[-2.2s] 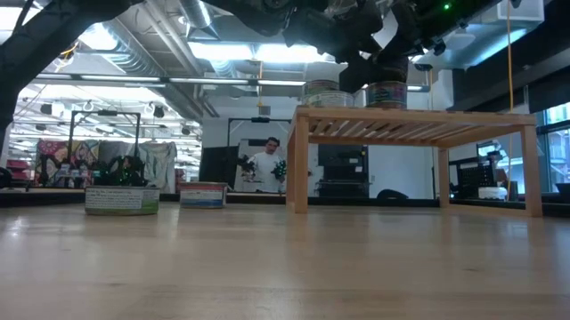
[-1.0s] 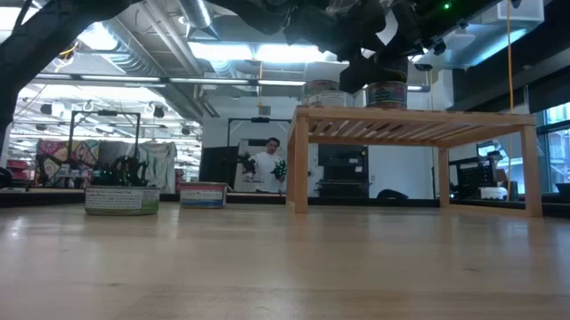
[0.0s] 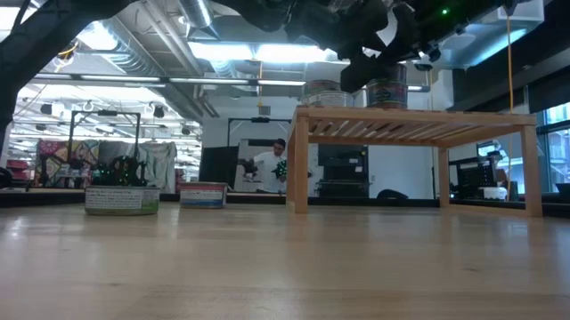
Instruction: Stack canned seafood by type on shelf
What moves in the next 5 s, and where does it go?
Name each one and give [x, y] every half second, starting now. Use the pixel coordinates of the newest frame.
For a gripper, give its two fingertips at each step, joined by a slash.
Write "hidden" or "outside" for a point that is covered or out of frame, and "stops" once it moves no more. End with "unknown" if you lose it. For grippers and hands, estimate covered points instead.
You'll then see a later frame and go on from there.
green and white seafood can: [122, 201] [122, 201] [122, 201] [122, 201] [122, 201] [122, 201] [122, 201] [124, 201] [126, 201] [153, 202] [173, 203]
robot's left gripper: [387, 49]/[389, 73] [391, 37]/[392, 64] [350, 62]/[345, 88] [303, 5]/[310, 19] [211, 15]/[217, 15] [176, 75]/[169, 74] [122, 150]/[105, 150] [119, 178]/[101, 188] [118, 187]/[105, 199] [144, 189]/[127, 199] [186, 183]/[167, 189]
robot's right gripper: [377, 63]/[377, 63] [387, 35]/[387, 35] [394, 14]/[394, 15] [395, 15]/[394, 16] [394, 19]/[394, 19] [394, 16]/[394, 17] [393, 11]/[384, 31] [377, 45]/[364, 57] [356, 121]/[345, 122] [324, 131]/[316, 132] [314, 120]/[306, 122]

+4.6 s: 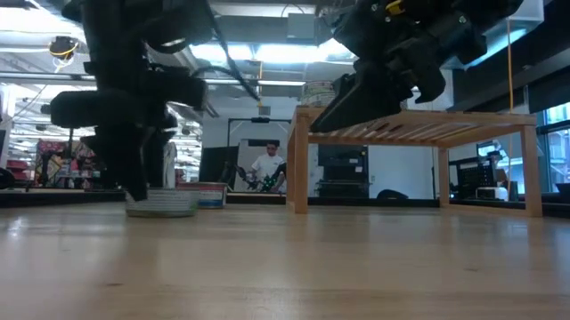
green and white seafood can: [161, 203] [175, 203] [177, 203] [178, 203] [179, 203] [185, 203] [195, 203] [207, 202] [217, 199] [226, 195] [238, 191]
robot's left gripper: [155, 189]/[137, 198] [183, 183]/[162, 189] [172, 186]/[149, 196] [175, 190]/[159, 202] [175, 191]/[167, 198] [179, 193]/[178, 194] [189, 190]/[189, 190] [210, 182]/[210, 182] [219, 176]/[219, 176] [226, 172]/[226, 172] [236, 165]/[235, 165]
robot's right gripper: [323, 130]/[314, 131] [314, 121]/[306, 122] [310, 109]/[302, 113] [302, 92]/[294, 97] [287, 138]/[280, 139] [282, 154]/[275, 151] [282, 154]/[274, 151] [283, 153]/[273, 148] [283, 148]/[260, 134] [271, 198]/[255, 161] [271, 205]/[256, 165]

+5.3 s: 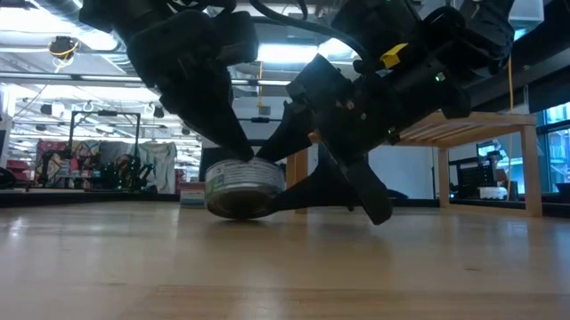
green and white seafood can: [244, 188] [245, 185] [246, 180] [266, 121] [303, 60] [331, 57] [333, 71] [331, 75] [329, 78] stops
robot's left gripper: [248, 156]/[248, 156] [255, 150]/[255, 150] [256, 141]/[256, 141] [244, 58]/[242, 54] [268, 7]/[267, 6] [308, 31]/[308, 31] [317, 57]/[317, 57] [325, 54]/[326, 54] [325, 60]/[325, 60] stops
robot's right gripper: [271, 205]/[256, 165] [271, 201]/[260, 170] [270, 195]/[263, 177] [276, 141]/[273, 123] [315, 64]/[316, 47] [341, 67]/[341, 51] [344, 81]/[343, 65] [342, 87]/[340, 71] [341, 87]/[338, 72] [343, 93]/[342, 78] [341, 94]/[339, 79]

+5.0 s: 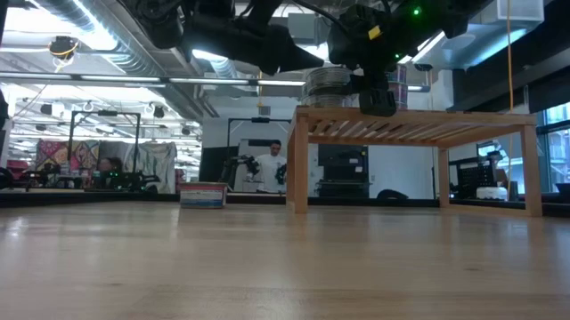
robot's left gripper: [323, 64]/[323, 64] [323, 64]/[323, 64] [324, 63]/[324, 63] [323, 63]/[323, 63] [318, 74]/[318, 74] [325, 58]/[326, 58] [332, 68]/[332, 68] [337, 70]/[337, 71] [333, 75]/[333, 75] [333, 75]/[333, 75] [314, 53]/[314, 53]
robot's right gripper: [341, 94]/[339, 79] [341, 96]/[338, 75] [337, 89]/[335, 71] [332, 85]/[330, 68] [332, 85]/[330, 68] [330, 86]/[328, 68] [330, 85]/[328, 68] [331, 85]/[329, 67] [333, 82]/[331, 64] [336, 78]/[334, 59] [348, 64]/[348, 44]

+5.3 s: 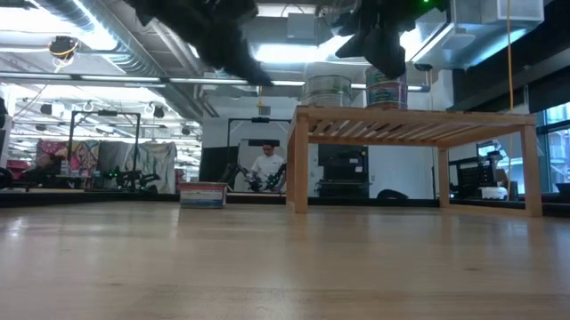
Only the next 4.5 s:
robot's left gripper: [275, 83]/[275, 83] [212, 142]/[209, 143] [207, 173]/[204, 175] [207, 180]/[205, 183] [207, 180]/[205, 183] [206, 190]/[204, 194] [202, 190]/[202, 190] [202, 190]/[202, 190] [203, 190]/[203, 190] [213, 185]/[213, 185]
robot's right gripper: [339, 56]/[342, 37] [324, 56]/[325, 44] [319, 53]/[319, 43] [319, 53]/[320, 43] [319, 53]/[320, 43] [321, 57]/[322, 47] [321, 56]/[322, 47] [320, 61]/[321, 49] [314, 68]/[307, 58] [316, 148]/[302, 123]

